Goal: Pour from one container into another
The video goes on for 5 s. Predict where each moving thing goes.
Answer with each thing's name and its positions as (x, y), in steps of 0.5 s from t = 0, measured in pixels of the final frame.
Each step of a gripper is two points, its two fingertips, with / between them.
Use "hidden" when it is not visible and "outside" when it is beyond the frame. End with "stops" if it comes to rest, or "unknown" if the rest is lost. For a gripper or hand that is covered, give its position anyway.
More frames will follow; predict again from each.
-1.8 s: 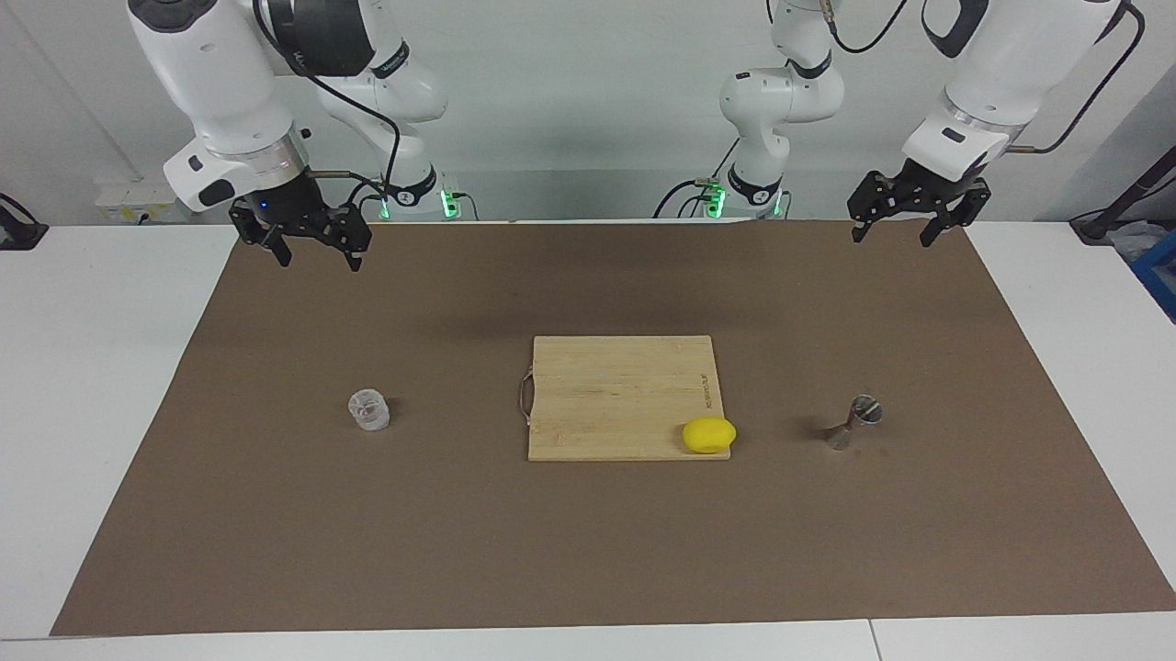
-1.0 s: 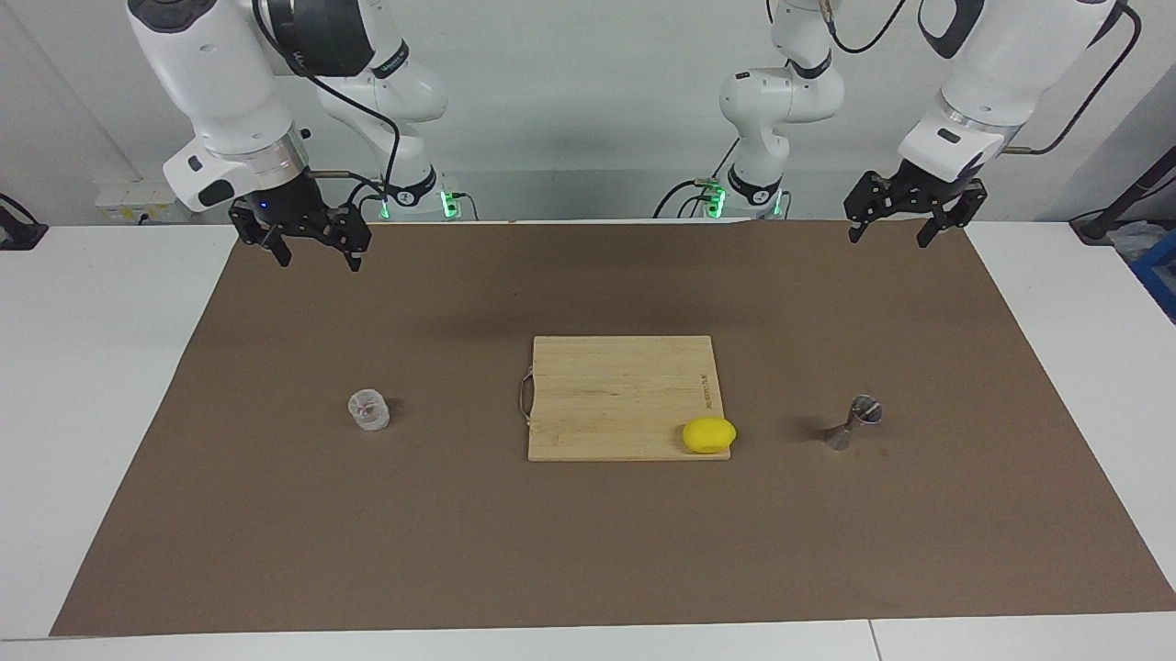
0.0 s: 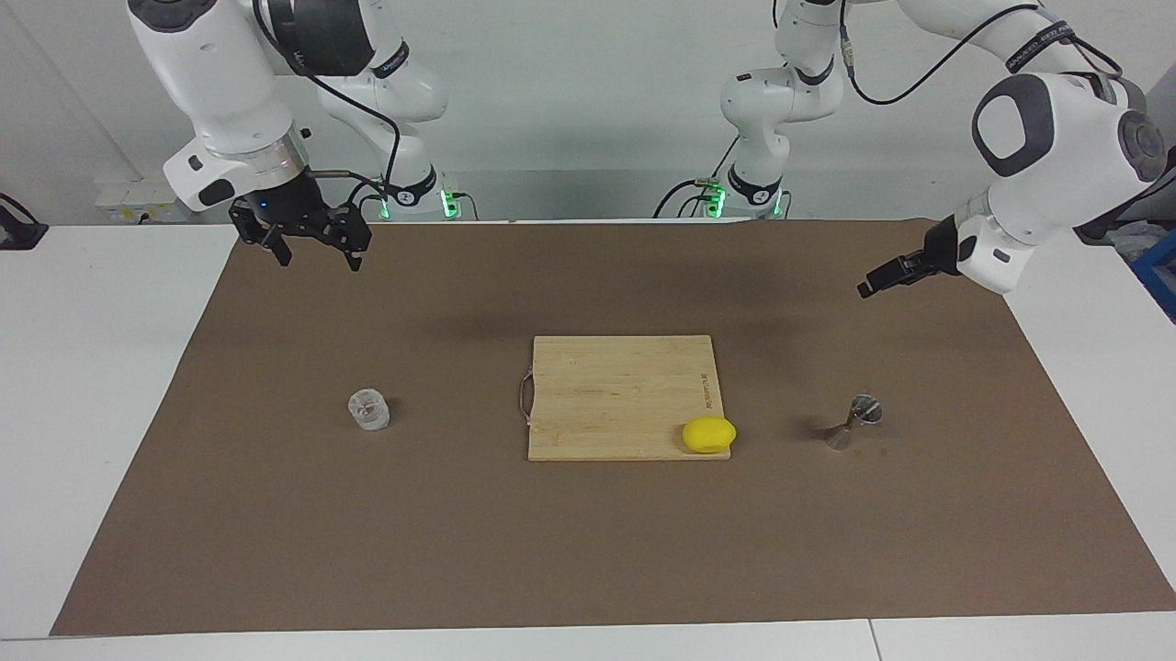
metal jigger: (853, 422) (853, 422) (853, 422) (853, 422) (853, 422) (853, 422) (853, 422) (853, 422) (853, 422) (851, 423) (804, 415)
robot's left gripper: (865, 292)/(905, 280) (888, 344)/(881, 306) (923, 386)/(881, 343) (921, 412)/(874, 372) (909, 426)/(861, 386) (903, 433)/(854, 395) (898, 433)/(853, 399) (892, 433)/(850, 401) (888, 432)/(853, 404) (882, 430)/(856, 410) (845, 423)/(820, 399)

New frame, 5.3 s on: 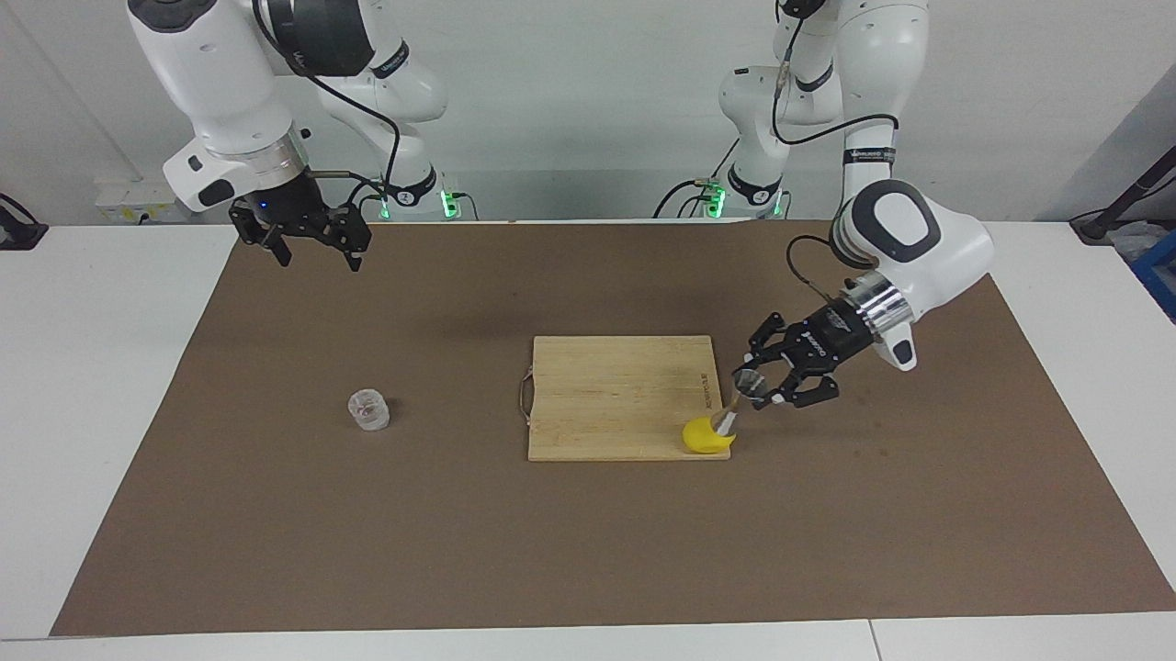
metal jigger: (737, 402) (633, 392) (586, 391) stops
robot's left gripper: (757, 406)/(738, 380) (643, 394)/(628, 370) (590, 394)/(577, 372) (585, 396)/(572, 374) (593, 402)/(573, 368) (592, 375)/(571, 332) (660, 366)/(652, 323) (755, 380)/(755, 342) (843, 384)/(848, 347) (868, 361)/(897, 333) (848, 299)/(904, 293)
robot's right gripper: (289, 261)/(354, 265) (289, 261)/(354, 265) (289, 261)/(354, 265) (289, 261)/(354, 265) (263, 262)/(327, 270) (282, 273)/(321, 301) (304, 327)/(310, 372) (319, 371)/(315, 417) (334, 387)/(329, 433) (357, 387)/(355, 432) (367, 384)/(367, 428)

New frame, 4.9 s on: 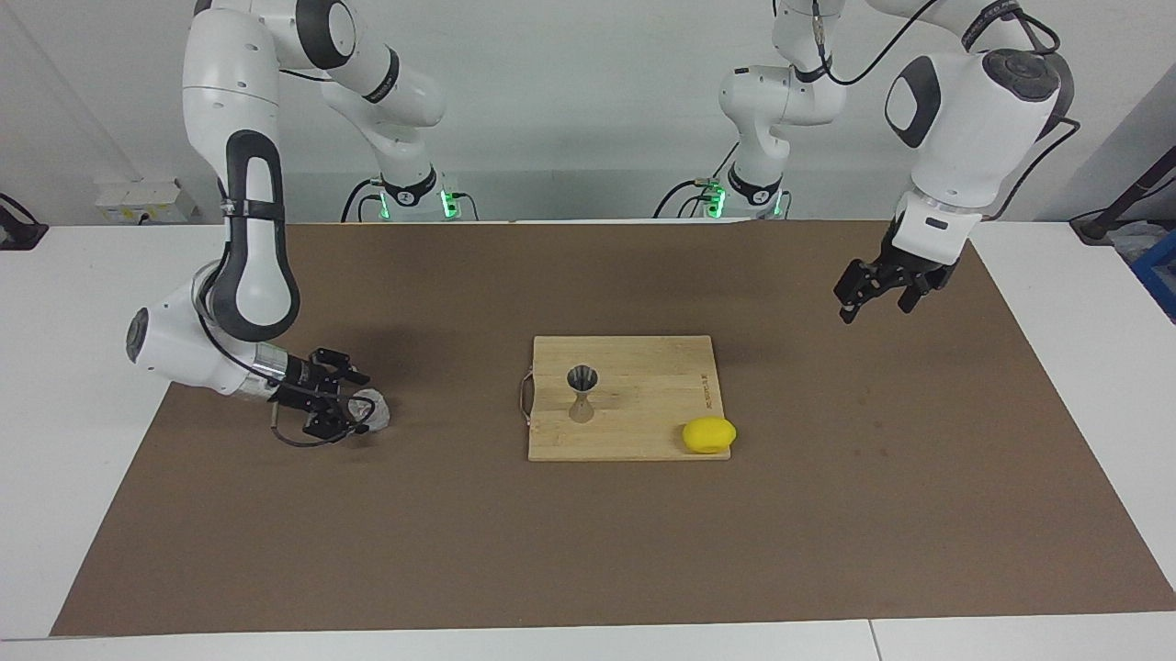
small clear cup: (369, 409) (375, 405) (404, 392) (458, 386) (515, 386) (540, 389) (557, 383) (546, 381) stops
robot's left gripper: (850, 318)/(903, 308) (857, 259)/(915, 259) (854, 249)/(914, 249) (866, 250)/(927, 249) stops
robot's right gripper: (367, 384)/(366, 429) (376, 398)/(374, 422) (387, 390)/(384, 415) (463, 376)/(460, 402) (520, 379)/(514, 406) (540, 384)/(534, 410) (555, 378)/(554, 402) (548, 370)/(552, 393) stops

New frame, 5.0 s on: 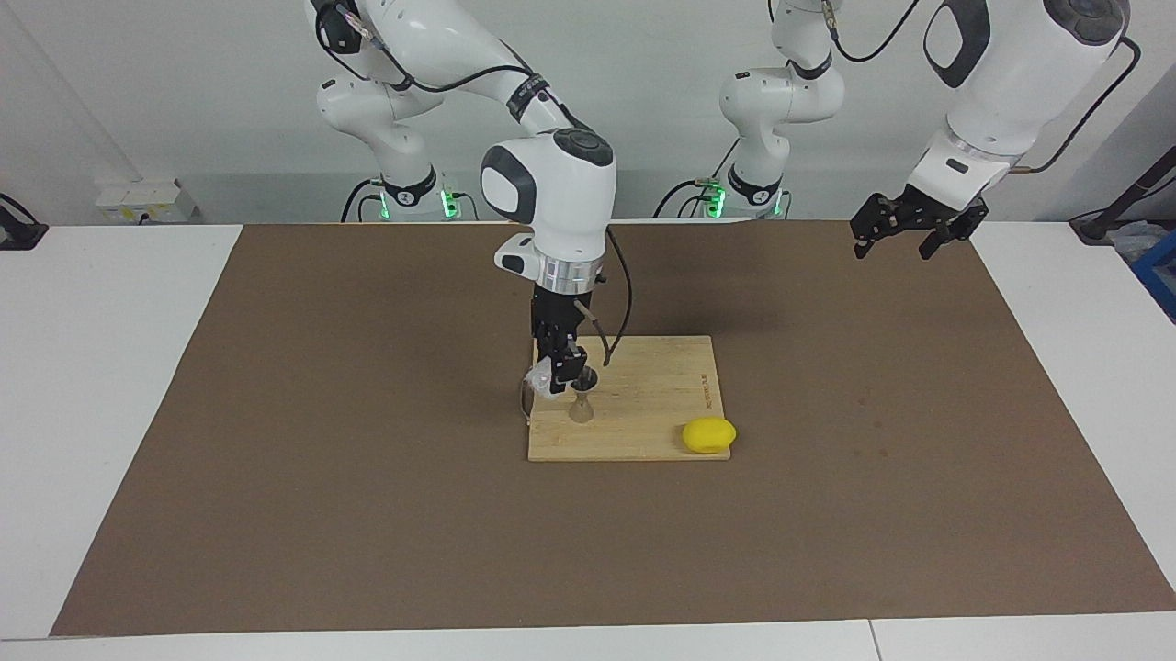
small clear cup: (548, 376) (549, 376) (549, 376) (549, 376) (549, 376) (546, 379) (533, 387) (487, 400) (412, 406) (355, 403) (339, 403)
robot's right gripper: (545, 369)/(556, 390) (547, 368)/(559, 388) (547, 368)/(559, 388) (546, 368)/(558, 388) (545, 368)/(557, 388) (547, 367)/(556, 389) (542, 373)/(546, 397) (485, 396)/(482, 423) (414, 404)/(410, 430) (350, 394)/(347, 418) (345, 388)/(341, 420)

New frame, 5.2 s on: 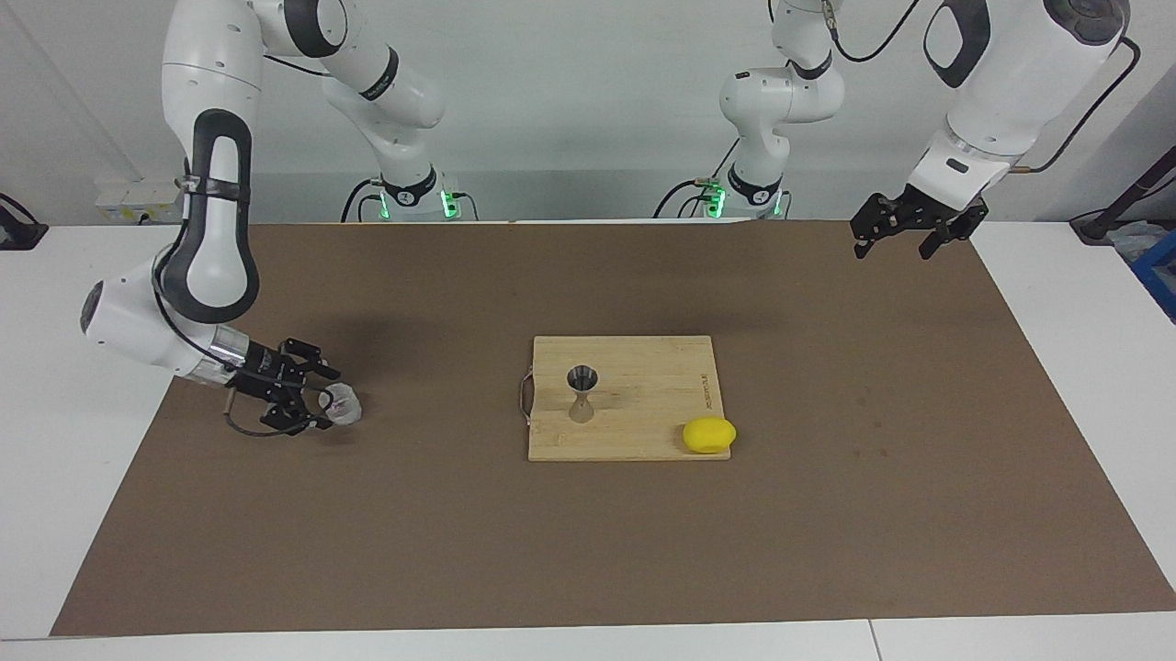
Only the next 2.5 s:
robot's right gripper: (338, 380)/(331, 424) (299, 357)/(307, 395) (328, 345)/(363, 373) (346, 342)/(397, 355) (311, 298)/(370, 307) (302, 269)/(363, 277)

